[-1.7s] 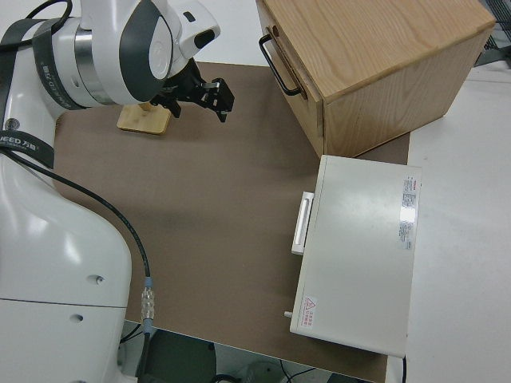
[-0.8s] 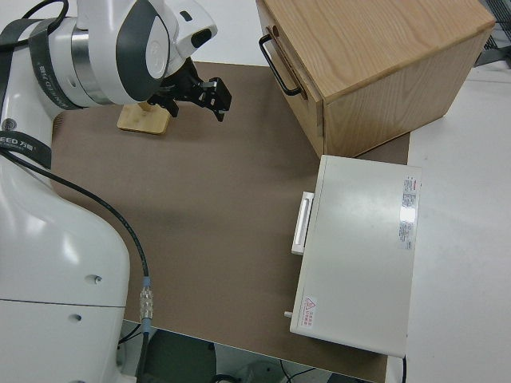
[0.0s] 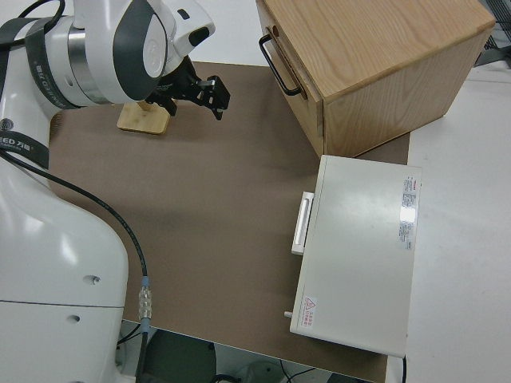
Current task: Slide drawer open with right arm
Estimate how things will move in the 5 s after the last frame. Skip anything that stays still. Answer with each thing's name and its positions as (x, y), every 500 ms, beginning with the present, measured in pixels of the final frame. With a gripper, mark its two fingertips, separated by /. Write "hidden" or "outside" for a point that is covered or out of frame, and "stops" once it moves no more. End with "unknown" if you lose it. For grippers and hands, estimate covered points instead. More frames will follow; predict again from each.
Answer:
black two-finger gripper: (219, 119)/(173, 114) (207, 118)/(161, 115) (191, 110)/(151, 116) (172, 99)/(142, 116) (186, 93)/(168, 118) (201, 84)/(190, 111) (217, 74)/(212, 103) (232, 65)/(233, 95) (246, 55)/(252, 86) (257, 51)/(261, 79) (266, 47)/(270, 72)

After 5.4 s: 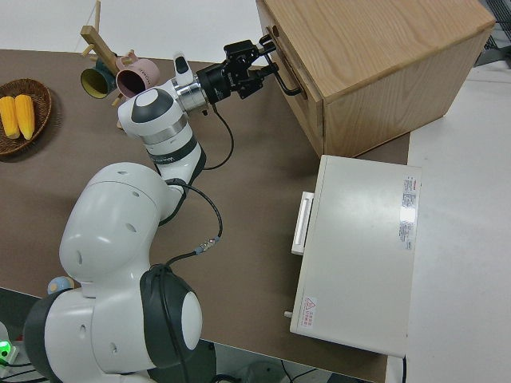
wooden drawer with black handle: (339, 49) (337, 50) (335, 51) (330, 53) (305, 64) (264, 83) (243, 93) (236, 96) stops
small green carton: hidden hidden hidden (310, 77) (287, 87) (246, 105) (224, 115) (218, 119) stops
black two-finger gripper: (274, 45)/(277, 67) (274, 49)/(277, 64) (274, 53)/(276, 62) (270, 56)/(272, 62) (244, 68)/(246, 75) (200, 89)/(202, 95) (179, 100)/(180, 106) (165, 101)/(170, 111) (148, 95)/(161, 115) (141, 98)/(153, 120) (135, 101)/(144, 123)

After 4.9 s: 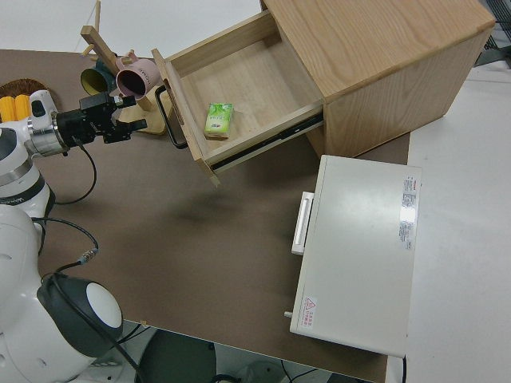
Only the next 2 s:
black two-finger gripper: (135, 101)/(146, 124) (139, 104)/(130, 119) (143, 107)/(114, 114) (192, 118)/(156, 117) (241, 129)/(199, 121)

